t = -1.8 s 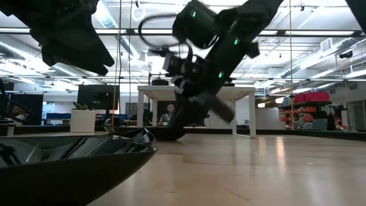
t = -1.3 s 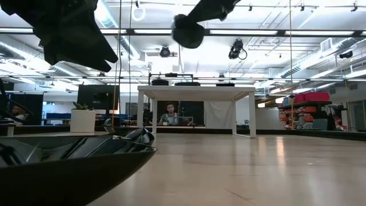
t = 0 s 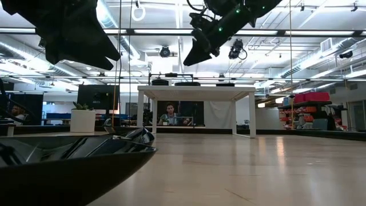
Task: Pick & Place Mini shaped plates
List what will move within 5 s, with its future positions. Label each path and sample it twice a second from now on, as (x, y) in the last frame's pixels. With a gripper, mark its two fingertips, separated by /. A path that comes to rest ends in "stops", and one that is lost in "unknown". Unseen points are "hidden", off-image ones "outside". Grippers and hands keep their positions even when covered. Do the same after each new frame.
black teardrop mini plate: (135, 136) (135, 136) (135, 136) (135, 136) (134, 135) (136, 114) (154, 60) (159, 62) (160, 77) (162, 82) (162, 82)
black teardrop mini plate: (132, 141) (132, 141) (132, 141) (132, 141) (133, 141) (140, 140) stops
robot's left gripper: (113, 67)/(119, 58) (110, 71)/(116, 62) (97, 109)/(107, 106) (106, 137)/(112, 136) (113, 137)/(115, 136) (113, 127)/(113, 127) (156, 40)/(156, 40) (149, 69)/(149, 69) (152, 76)/(152, 76) (151, 80)/(159, 76) (152, 40)/(157, 34)
robot's right gripper: (183, 63)/(186, 64) (177, 40)/(175, 43) (208, 64)/(207, 67) (202, 52)/(202, 55) (202, 52)/(202, 54) (202, 52)/(202, 54) (202, 51)/(201, 53) (201, 49)/(201, 52) stops

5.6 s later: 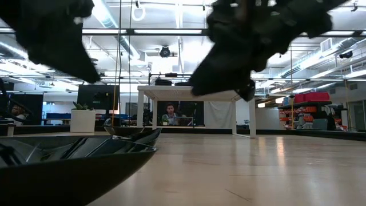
square black mini plate: hidden hidden hidden hidden hidden hidden (134, 87) (162, 54) (164, 57) (179, 62) (203, 68)
robot's left gripper: (96, 83)/(100, 79) (68, 144)/(73, 145) (75, 141)/(82, 139) (81, 128)/(89, 123) (85, 138)/(90, 135) (89, 146)/(90, 145) (121, 84)/(122, 84) (152, 51)/(152, 50) (153, 50)/(155, 48) (166, 22)/(175, 5) (167, 40)/(176, 25)
robot's right gripper: (190, 84)/(193, 93) (159, 113)/(171, 124) (159, 111)/(169, 121) (159, 111)/(168, 120) (155, 106)/(164, 117) (162, 108)/(170, 116) (173, 40)/(177, 50) (166, 45)/(174, 54) (173, 54)/(174, 55) (206, 49)/(206, 49) (228, 68)/(228, 69)

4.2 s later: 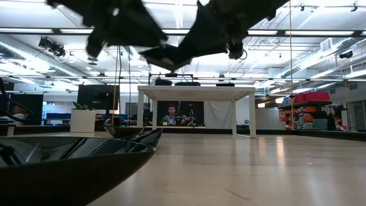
square black mini plate: (165, 59) (189, 65) (212, 70) (223, 77) (225, 83) (225, 84) (223, 83) (222, 82) (222, 82) (223, 81) (224, 80)
robot's left gripper: (162, 46)/(167, 39) (165, 28)/(174, 11) (167, 41)/(177, 27) (171, 46)/(181, 32) stops
robot's right gripper: (175, 57)/(176, 58) (218, 48)/(218, 48) (226, 68)/(226, 68) (225, 78)/(225, 79) (224, 77)/(225, 78) (222, 77)/(225, 78) (220, 82)/(220, 82) (217, 75)/(217, 75) (216, 77)/(217, 77) (219, 83)/(219, 83) (219, 75)/(219, 75)

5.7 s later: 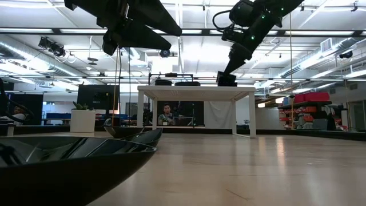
square black mini plate: (226, 77) (227, 82) (226, 84) (225, 84) (223, 84) (220, 84) stops
stack of square black plates: (228, 85) (228, 85) (226, 85) (225, 85) (223, 85) (220, 85) stops
robot's left gripper: (171, 47)/(180, 34) (171, 47)/(180, 34) (171, 47)/(180, 34) (171, 47)/(180, 34) (171, 47)/(180, 34) (171, 47)/(180, 34) (171, 47)/(180, 34) (153, 39)/(160, 24) (105, 69)/(112, 56) (135, 135)/(148, 131) (148, 138)/(150, 137)
robot's right gripper: (224, 75)/(224, 75) (228, 68)/(229, 68) (240, 86)/(240, 86) (234, 88)/(234, 88) (232, 84)/(232, 84) (235, 86)/(235, 86) (227, 83)/(227, 83) (222, 56)/(222, 56) (222, 20)/(222, 20) (238, 33)/(238, 33) (238, 34)/(238, 34)

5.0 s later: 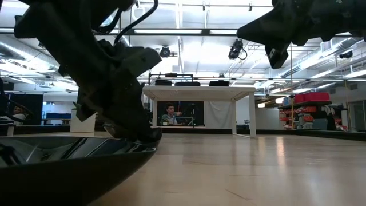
black teardrop mini plate: (143, 138) (152, 92) (160, 67) (164, 80) (164, 80) (165, 80) (165, 80) (166, 81) (167, 81) stops
robot's left gripper: (148, 138)/(150, 137) (160, 52)/(161, 51) (153, 65)/(154, 65) (155, 71)/(157, 70) (153, 77)/(153, 77) (151, 75)/(152, 74) (160, 78)/(160, 78) (164, 72)/(165, 72) (152, 83)/(152, 83) (149, 70)/(150, 70) (127, 68)/(128, 68)
robot's right gripper: (238, 34)/(238, 34) (238, 34)/(238, 35) (238, 35)/(238, 35) (238, 35)/(238, 35) (238, 35)/(238, 35) (238, 36)/(238, 36) (238, 36)/(238, 36) (238, 37)/(238, 37) (238, 39)/(238, 39) (220, 38)/(220, 38) (166, 64)/(166, 64)

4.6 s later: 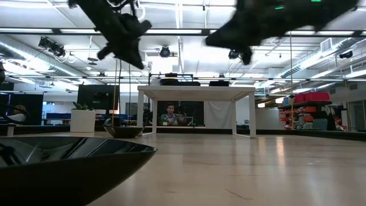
black teardrop mini plate: (169, 82) (169, 82) (169, 82) (169, 82) (169, 82) (169, 82) (169, 82) (163, 82) (158, 82) stops
black teardrop mini plate: (169, 81) (169, 81) (169, 81) (169, 80) (169, 79) (169, 82) (169, 82) (163, 81) (158, 81) stops
stack of black teardrop plates: (169, 84) (169, 84) (169, 84) (169, 84) (169, 84) (169, 84) (169, 84) (163, 84) (158, 84) stops
robot's left gripper: (143, 68)/(144, 68) (127, 68)/(127, 68) (124, 70)/(125, 70) (125, 69)/(125, 69) (125, 69)/(125, 68) (125, 68)/(126, 68) (125, 68)/(126, 68) (125, 68)/(126, 68) (122, 71)/(122, 70) (104, 69)/(104, 69) outside
robot's right gripper: (206, 43)/(206, 43) (161, 69)/(161, 69) (166, 71)/(166, 71) (167, 74)/(167, 74) (165, 63)/(165, 63) (168, 69)/(168, 69) (182, 82)/(182, 82) (171, 83)/(172, 83) (168, 74)/(168, 74) (188, 41)/(188, 41) (225, 70)/(225, 70)

